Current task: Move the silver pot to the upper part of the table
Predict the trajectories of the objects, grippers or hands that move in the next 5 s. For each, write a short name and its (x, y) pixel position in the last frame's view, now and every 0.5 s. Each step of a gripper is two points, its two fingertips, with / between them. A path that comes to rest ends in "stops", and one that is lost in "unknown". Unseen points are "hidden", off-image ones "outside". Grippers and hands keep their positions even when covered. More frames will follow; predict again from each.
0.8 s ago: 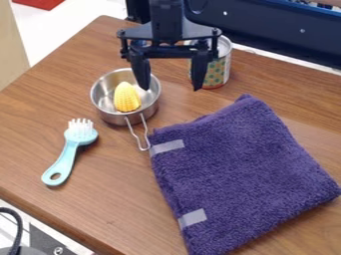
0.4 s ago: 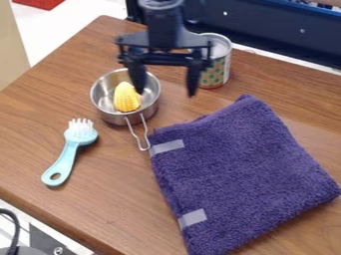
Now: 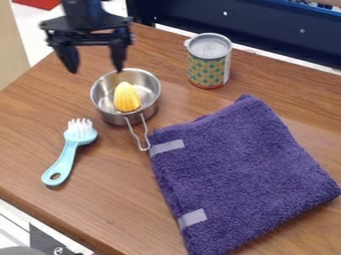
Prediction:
silver pot: (126, 98) (126, 98) (126, 98) (126, 98) (126, 98) (126, 98) (128, 96) (138, 70) (198, 58) (240, 58) (268, 65)
yellow toy corn: (126, 97) (126, 97) (126, 97) (126, 97) (126, 97) (126, 97) (127, 95) (136, 67) (194, 53) (233, 54) (261, 63)
black robot gripper: (74, 73)/(119, 72) (49, 78)/(91, 78) (62, 95)/(101, 92) (64, 102)/(103, 99) (76, 106)/(104, 104) (88, 106)/(100, 105) (91, 101)/(100, 100) (98, 77)/(107, 73) (154, 68)/(164, 62) (198, 71)/(208, 64) (234, 82)/(243, 75)

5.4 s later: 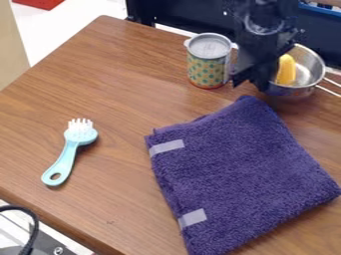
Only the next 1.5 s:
silver pot: (291, 70) (292, 77) (290, 80) (290, 82)
yellow toy corn: (283, 70) (284, 76) (283, 79) (283, 81)
black robot gripper: (263, 90)/(271, 83) (265, 95)/(273, 88) (265, 94)/(276, 85) (258, 79)/(286, 59)

